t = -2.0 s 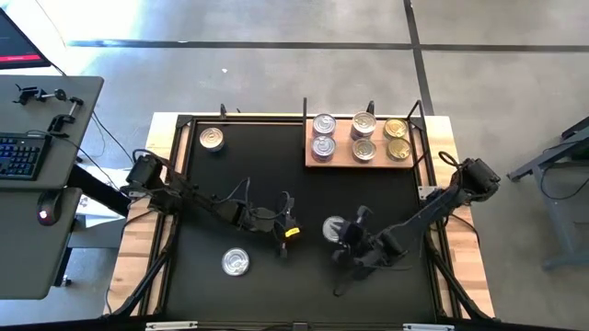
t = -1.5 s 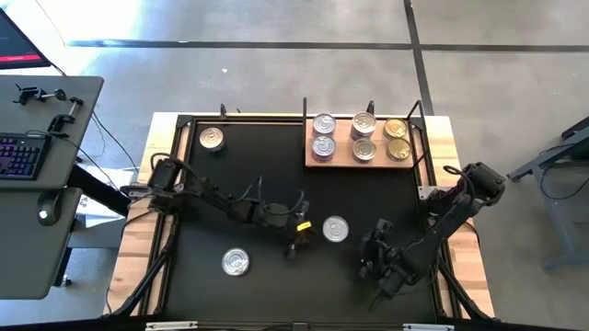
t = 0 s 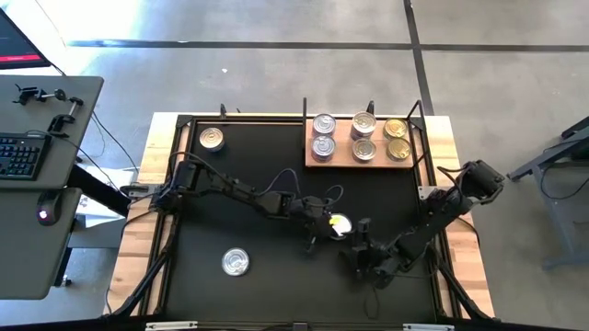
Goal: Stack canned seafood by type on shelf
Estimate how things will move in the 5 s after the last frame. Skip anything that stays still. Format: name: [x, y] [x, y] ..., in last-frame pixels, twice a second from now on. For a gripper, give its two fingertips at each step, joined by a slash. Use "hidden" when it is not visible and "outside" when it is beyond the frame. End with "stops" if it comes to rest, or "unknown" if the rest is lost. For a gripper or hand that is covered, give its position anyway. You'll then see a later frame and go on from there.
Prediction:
silver flat can: [339, 226] [339, 228] [346, 223] [378, 184] [396, 131] hidden hidden hidden [398, 125] hidden [398, 125]
left gripper: [333, 240]/[341, 218] [335, 240]/[343, 219] [331, 238]/[338, 220] [323, 231]/[326, 225] [318, 236]/[320, 232] [311, 247]/[313, 244] [309, 247]/[311, 244] stops
right gripper: [340, 250]/[352, 230] [332, 237]/[348, 222] [336, 229]/[351, 217] [372, 192]/[386, 176] [393, 141]/[399, 120] [393, 136]/[399, 115] [394, 136]/[400, 115] [394, 136]/[400, 115] [394, 136]/[400, 115] [392, 141]/[403, 113] [362, 181]/[371, 158]

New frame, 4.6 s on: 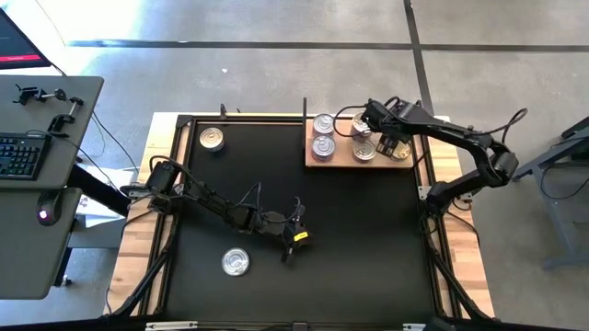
gold-lidded can with pink label: [212, 140] [212, 140] [212, 140] [212, 140] [212, 140] [229, 141] [251, 142] [273, 143] [279, 143] [278, 151] [276, 188]
left gripper: [310, 246]/[312, 243] [309, 243]/[310, 238] [277, 223]/[281, 216] [243, 180]/[248, 165] [218, 156]/[227, 139] [229, 153]/[239, 135] [249, 154]/[259, 136] [269, 154]/[279, 136] [275, 154]/[284, 135] [273, 163]/[282, 144] [273, 195]/[277, 184]
right gripper: [392, 142]/[403, 112] [353, 194]/[360, 173] [334, 221]/[340, 204] [337, 228]/[345, 212] [339, 229]/[347, 213] [339, 228]/[347, 213] [339, 227]/[347, 212] [339, 226]/[347, 212] [338, 227]/[345, 212] [337, 238]/[341, 220] [310, 235]/[311, 222]

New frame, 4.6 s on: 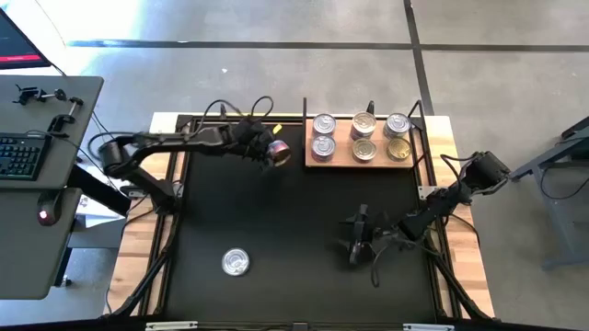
gold-lidded can with pink label: [278, 153] [276, 197] [278, 202] [279, 207] [281, 211] [285, 212] [288, 208] [289, 205] [295, 206] [304, 209] [312, 213]
left gripper: [272, 165]/[282, 146] [273, 202]/[276, 194] [276, 209]/[278, 199] [278, 216]/[281, 205] [280, 219]/[282, 207] [280, 205]/[281, 197] [279, 207]/[281, 195] [282, 215]/[286, 195] [290, 219]/[297, 196] [299, 221]/[307, 199] [304, 225]/[312, 203]
right gripper: [337, 241]/[340, 222] [303, 234]/[304, 222] [296, 229]/[297, 218] [290, 225]/[290, 214] [286, 223]/[286, 212] [292, 229]/[293, 220] [311, 236]/[311, 222] [328, 231]/[332, 218] [341, 236]/[346, 223] [350, 248]/[353, 231] [343, 247]/[346, 226]

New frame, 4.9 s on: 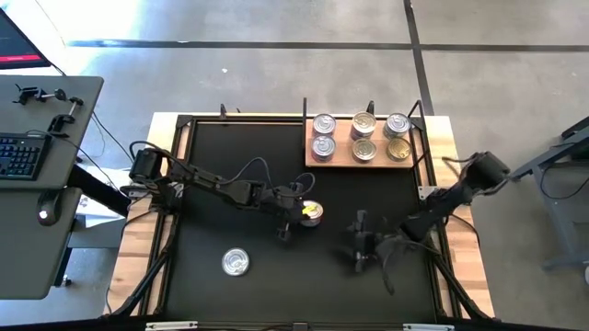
gold-lidded can with pink label: [310, 213] [319, 212] [328, 211] [337, 211] [346, 189] [356, 168] [365, 146] stops
silver flat can: [236, 262] [236, 262] [236, 262] [236, 262] [236, 262] [236, 262] [236, 262] [236, 262] [236, 262] [252, 260] [296, 249]
left gripper: [305, 225]/[313, 203] [303, 224]/[310, 201] [302, 222]/[307, 200] [300, 221]/[305, 198] [302, 224]/[306, 207] [305, 227]/[307, 216] [307, 230]/[308, 225] [292, 244]/[295, 235] [258, 261]/[269, 247] [244, 270]/[261, 252] [290, 261]/[302, 238]
right gripper: [343, 249]/[346, 228] [340, 240]/[344, 220] [337, 230]/[342, 211] [334, 221]/[341, 203] [341, 198]/[352, 183] [348, 175]/[364, 163] [355, 152]/[376, 143] [334, 199]/[347, 184] [317, 233]/[322, 214] [312, 231]/[319, 211] [320, 231]/[327, 211]

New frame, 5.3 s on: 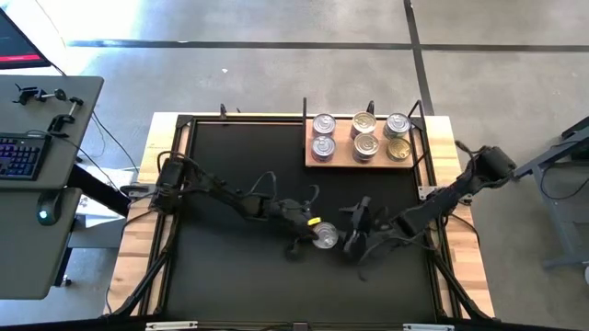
silver flat can: [324, 235] [322, 234] [320, 233] [320, 233] [320, 233] [321, 228] [322, 222] [321, 229] [311, 228] [318, 226] [360, 194]
left gripper: [318, 247]/[329, 224] [314, 244]/[323, 222] [311, 242]/[319, 220] [313, 244]/[321, 220] [314, 245]/[323, 221] [316, 241]/[323, 216] [318, 234]/[324, 210] [318, 241]/[324, 218] [308, 233]/[309, 225] [305, 230]/[307, 221] [306, 228]/[307, 222]
right gripper: [333, 231]/[339, 210] [337, 244]/[343, 225] [339, 254]/[347, 236] [338, 250]/[345, 231] [336, 245]/[343, 226] [335, 245]/[342, 226] [335, 246]/[341, 227] [330, 234]/[333, 217] [311, 236]/[316, 218] [315, 233]/[319, 220] [355, 200]/[366, 188]

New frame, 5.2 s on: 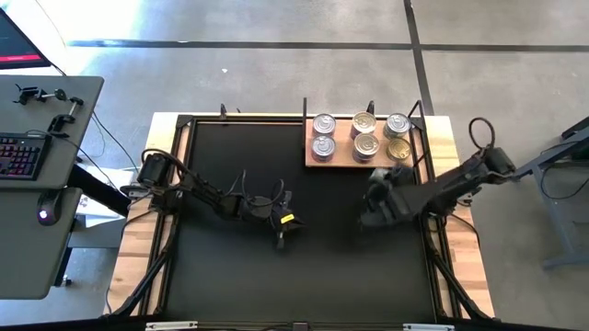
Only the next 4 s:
silver flat can: [381, 177] [398, 154] [400, 147] stops
right gripper: [375, 183]/[389, 172] [389, 158]/[408, 149] [391, 152]/[410, 142] [391, 150]/[410, 140] [390, 151]/[412, 139] [379, 169]/[397, 153] [366, 203]/[367, 183] [381, 207]/[377, 188] [378, 214]/[377, 207]

